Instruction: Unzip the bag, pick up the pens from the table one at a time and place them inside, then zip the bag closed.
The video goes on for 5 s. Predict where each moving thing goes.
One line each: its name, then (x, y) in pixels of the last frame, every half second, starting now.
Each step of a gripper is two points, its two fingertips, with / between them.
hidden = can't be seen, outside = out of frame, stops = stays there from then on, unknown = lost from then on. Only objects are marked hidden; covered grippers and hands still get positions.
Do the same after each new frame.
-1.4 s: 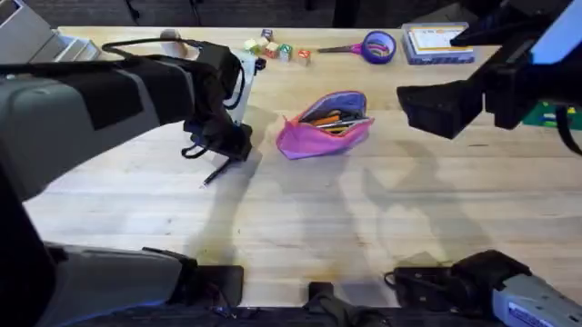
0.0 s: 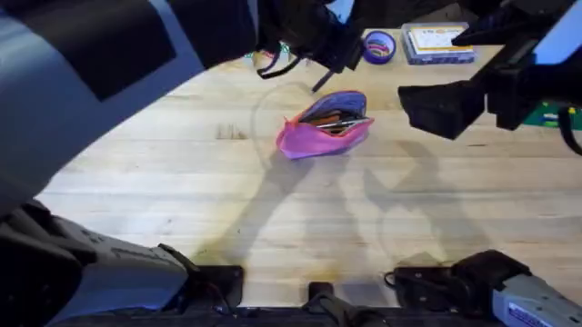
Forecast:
black pen: (331, 73) hidden hidden hidden hidden (329, 120) stops
robot's left gripper: (351, 55)/(351, 55) (375, 73)/(375, 73) (341, 124)/(341, 124) (329, 117)/(346, 130) (323, 111)/(355, 133) (319, 79)/(357, 105) (268, 73)/(304, 111) (234, 81)/(262, 119) (230, 74)/(254, 116) (225, 92)/(229, 142) (240, 106)/(240, 153)
robot's right gripper: (401, 84)/(453, 38) (414, 106)/(467, 59) stops

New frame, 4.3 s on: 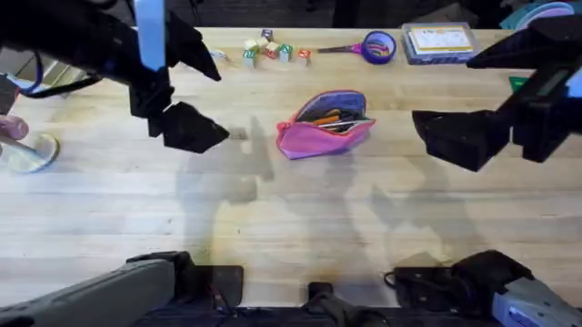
robot's left gripper: (222, 78)/(232, 128) (235, 105)/(235, 153) (251, 115)/(251, 154) (247, 104)/(251, 140) stops
robot's right gripper: (414, 108)/(467, 61) (414, 108)/(467, 61) (402, 110)/(450, 66) (394, 114)/(437, 70) (357, 126)/(387, 87) (301, 144)/(329, 94) (274, 133)/(301, 82) (276, 142)/(288, 88) (273, 149)/(283, 101) (267, 152)/(272, 108) (274, 137)/(283, 98)

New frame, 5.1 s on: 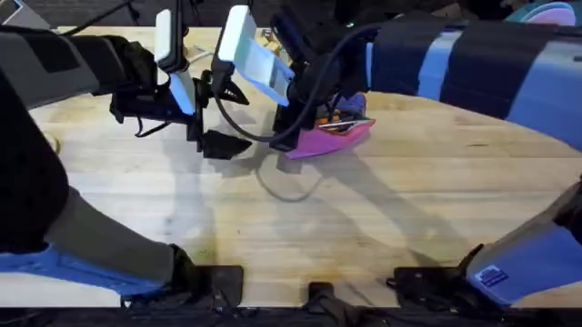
robot's left gripper: (248, 102)/(252, 139) (248, 102)/(252, 139) (248, 102)/(252, 139) (248, 102)/(252, 139) (248, 102)/(252, 139) (248, 102)/(252, 139) (249, 104)/(253, 141) (260, 107)/(264, 142) (278, 110)/(279, 143) (286, 115)/(286, 131) (286, 122)/(286, 122)
robot's right gripper: (274, 135)/(282, 101) (279, 131)/(283, 114) (281, 125)/(281, 124) (279, 121)/(280, 120) (280, 121)/(281, 118) (278, 109)/(278, 109) (278, 108)/(278, 108) (281, 104)/(282, 104) stops

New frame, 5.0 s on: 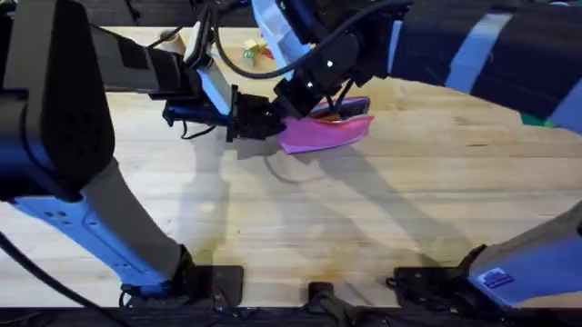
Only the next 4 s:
robot's left gripper: (286, 122)/(286, 122) (287, 122)/(287, 122) (288, 122)/(288, 122) (290, 123)/(290, 123) (290, 124)/(290, 124) (288, 124)/(288, 124) (287, 110)/(288, 137) (281, 96)/(283, 134) (248, 59)/(266, 106)
robot's right gripper: (284, 104)/(284, 104) (309, 98)/(309, 98) (337, 90)/(338, 90) (380, 84)/(380, 84) (382, 96)/(383, 96) (375, 78)/(414, 70) (371, 71)/(413, 56) (376, 71)/(420, 52) (383, 85)/(428, 65)

